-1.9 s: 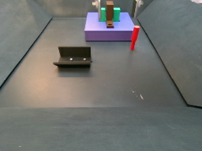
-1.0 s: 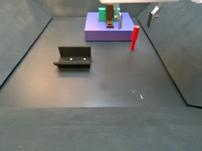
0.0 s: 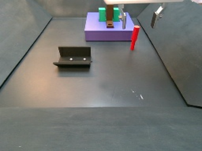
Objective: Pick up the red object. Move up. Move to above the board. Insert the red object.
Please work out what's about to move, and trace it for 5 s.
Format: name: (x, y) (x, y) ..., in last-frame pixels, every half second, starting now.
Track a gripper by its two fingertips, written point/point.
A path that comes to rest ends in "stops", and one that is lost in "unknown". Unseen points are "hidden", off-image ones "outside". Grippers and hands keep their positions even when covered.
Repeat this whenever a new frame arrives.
gripper: (123, 27)/(151, 27) (124, 27)/(151, 27) (124, 27)/(151, 27) (123, 26)/(150, 25) (125, 24)/(150, 24) (125, 23)/(149, 22) (125, 23)/(149, 22) (126, 23)/(149, 23) (125, 27)/(148, 26) (124, 31)/(145, 30) (124, 33)/(144, 33)

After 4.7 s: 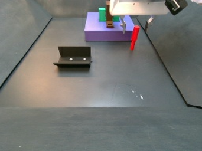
red peg: (135, 38) (135, 38) (135, 37) (135, 37) (135, 37) (136, 37) (140, 22) (144, 7) hidden hidden hidden
gripper: (124, 32)/(144, 31) (124, 34)/(144, 33) (128, 34)/(141, 34) (130, 34)/(139, 33) (130, 34)/(139, 34) (131, 35)/(140, 34) (133, 23)/(143, 22) outside outside outside outside

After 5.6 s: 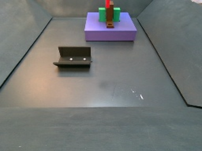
red peg: (108, 1) (108, 6) (110, 11) (110, 11) (111, 12) (112, 12) (113, 12) (111, 14) (110, 18) (110, 20) (111, 20)
gripper: outside outside/(113, 1) (105, 6)/(114, 7) (106, 7)/(115, 8) (106, 7)/(115, 8) (107, 7)/(115, 9) (108, 8)/(117, 9) (106, 9)/(114, 11) (105, 14)/(113, 15) (105, 15)/(113, 16) (107, 17)/(115, 18)

